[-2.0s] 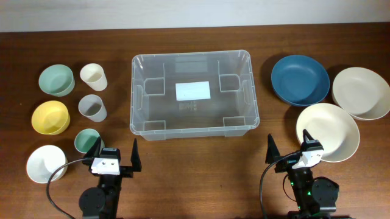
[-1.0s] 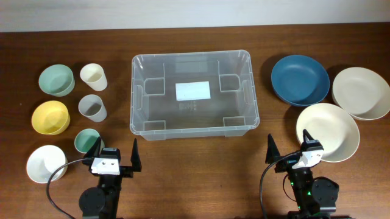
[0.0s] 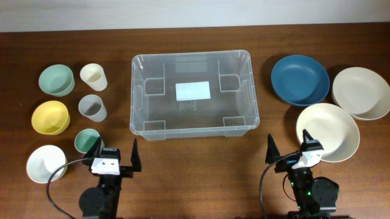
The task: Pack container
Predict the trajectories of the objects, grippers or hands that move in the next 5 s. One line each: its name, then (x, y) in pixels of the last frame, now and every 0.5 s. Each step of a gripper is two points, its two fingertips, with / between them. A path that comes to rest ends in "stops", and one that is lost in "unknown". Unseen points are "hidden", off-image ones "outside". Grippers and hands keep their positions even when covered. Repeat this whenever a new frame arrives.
large cream bowl: (328, 133) (328, 133) (328, 133) (328, 133) (328, 133) (328, 133) (328, 132) (328, 130) (328, 129) (317, 120) (261, 84)
robot's right gripper: (270, 135)/(301, 131) (272, 134)/(303, 132) (297, 121)/(335, 128) (355, 140)/(373, 172) (345, 141)/(359, 170) (332, 144)/(345, 168) (337, 144)/(345, 160) (336, 147)/(342, 159) (333, 156)/(333, 156) (343, 148)/(343, 148) (326, 91)/(326, 91)

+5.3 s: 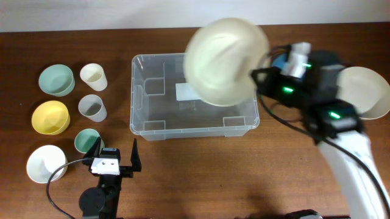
large cream bowl: (227, 62) (189, 69) (176, 82) (176, 88) (175, 97) (176, 101) stops
robot's right gripper: (248, 72)/(248, 72) (209, 80)/(209, 80) (202, 92)/(202, 92) (201, 100)/(202, 100) (200, 108)/(200, 108) (192, 106)/(203, 112) (210, 82)/(216, 84) (217, 88)/(217, 88) (211, 95)/(211, 95) (208, 96)/(208, 96) (204, 97)/(204, 97)

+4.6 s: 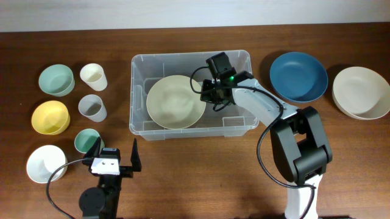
large blue bowl: (299, 77) (299, 77) (299, 77) (299, 77) (299, 77) (299, 77) (298, 77) (298, 77) (297, 76) (285, 72) (306, 32)
robot's right gripper: (207, 96)/(207, 96) (203, 97)/(203, 97) (209, 89)/(222, 91) (289, 26)/(320, 42) (303, 60)/(324, 81) (290, 82)/(304, 105) (290, 82)/(301, 106) (290, 88)/(299, 107) (292, 96)/(296, 104) (294, 93)/(294, 93) (310, 55)/(310, 55)

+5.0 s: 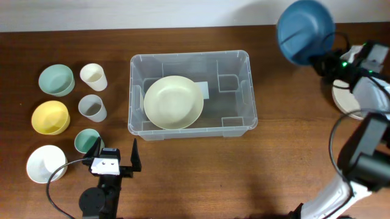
large blue bowl: (306, 32) (223, 58) (167, 81) (171, 88) (173, 100) stops
robot's right gripper: (310, 55)/(310, 55) (224, 62)/(224, 62) (198, 85)/(198, 85) (197, 92)/(198, 92) (191, 94)/(201, 97) (197, 95)/(203, 97) (200, 95)/(200, 95) (200, 97)/(200, 97) (203, 97)/(203, 97) (239, 41)/(272, 49) (372, 66)/outside

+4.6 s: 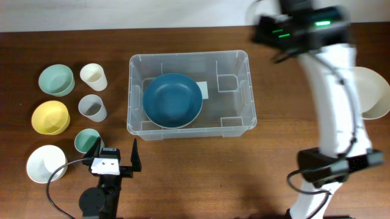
large beige bowl: (361, 93) (361, 93) (361, 93) (361, 93) (361, 93) (361, 93) (361, 93) (353, 73) (343, 49) (332, 24) (259, 41)
robot's right gripper: (273, 33)/(306, 46) (381, 77)/outside (372, 101)/(381, 129) (363, 103)/(372, 130) (361, 104)/(369, 128) (362, 102)/(370, 126) (362, 106)/(367, 121) (364, 110)/(366, 116) (361, 101)/(361, 101) (353, 46)/(353, 46) (222, 48)/(222, 48)

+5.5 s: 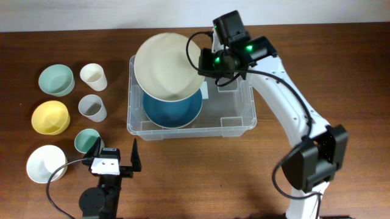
large beige bowl: (170, 67) (172, 82) (172, 94) (172, 99) stops
robot's left gripper: (100, 138)/(134, 139) (100, 138)/(134, 139) (100, 138)/(134, 139) (100, 138)/(134, 139) (100, 138)/(134, 139) (100, 138)/(134, 139) (100, 138)/(134, 139) (100, 138)/(134, 139) (100, 138)/(134, 139) (86, 131)/(125, 131) (48, 83)/(89, 80)
robot's right gripper: (200, 71)/(200, 71) (201, 86)/(201, 86) (196, 92)/(200, 93) (192, 92)/(206, 95) (200, 51)/(231, 52) (283, 26)/(318, 37) (334, 86)/(363, 105) (359, 99)/(382, 123) stops

